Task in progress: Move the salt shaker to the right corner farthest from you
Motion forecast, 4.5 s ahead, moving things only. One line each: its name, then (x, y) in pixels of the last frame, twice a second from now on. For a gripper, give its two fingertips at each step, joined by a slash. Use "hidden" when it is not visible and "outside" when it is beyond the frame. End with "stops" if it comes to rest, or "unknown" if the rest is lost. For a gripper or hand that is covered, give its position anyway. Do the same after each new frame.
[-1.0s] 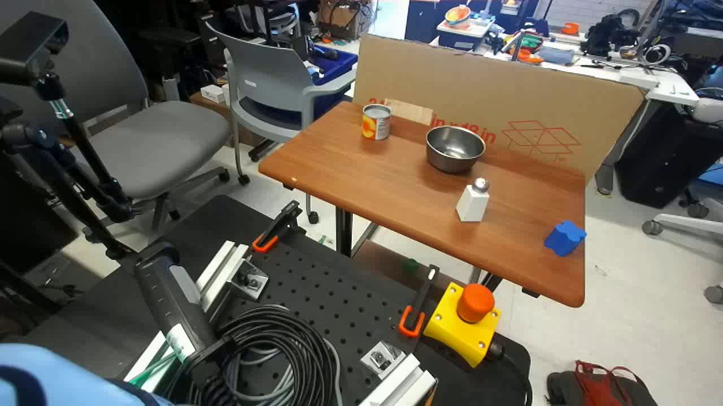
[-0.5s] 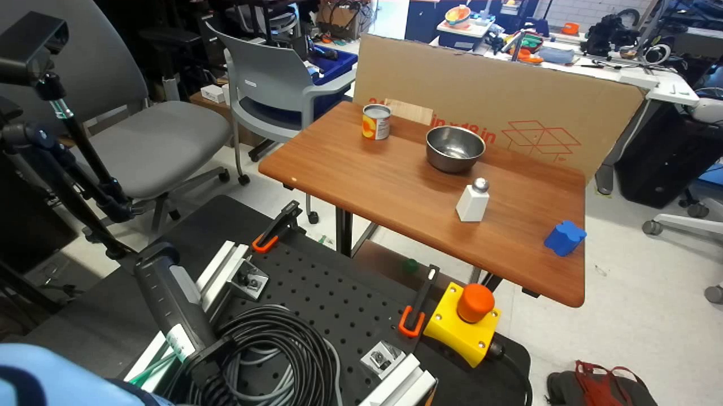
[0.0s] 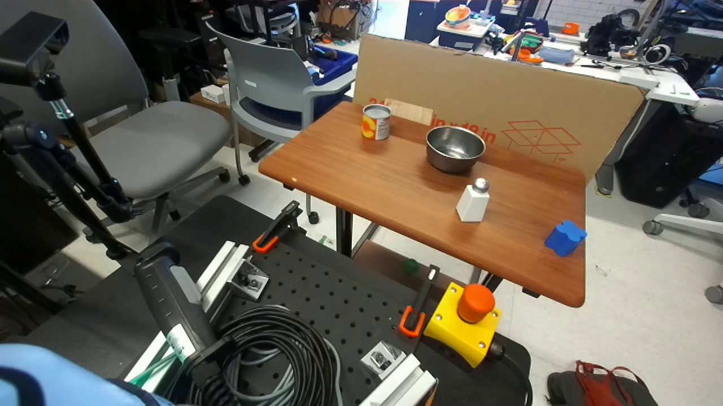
white salt shaker: (473, 201) (473, 201) (473, 201) (473, 201) (485, 191) (535, 163) (606, 125) (576, 143) (562, 153) (557, 159)
gripper: (638, 2)/outside (532, 151)/(472, 124) (504, 191)/(458, 165) (494, 206)/(459, 183) (490, 203)/(475, 194) (571, 143)/(547, 136) (620, 129)/(594, 124) (583, 148)/(563, 144) (566, 165)/(547, 161) (573, 158)/(540, 150)

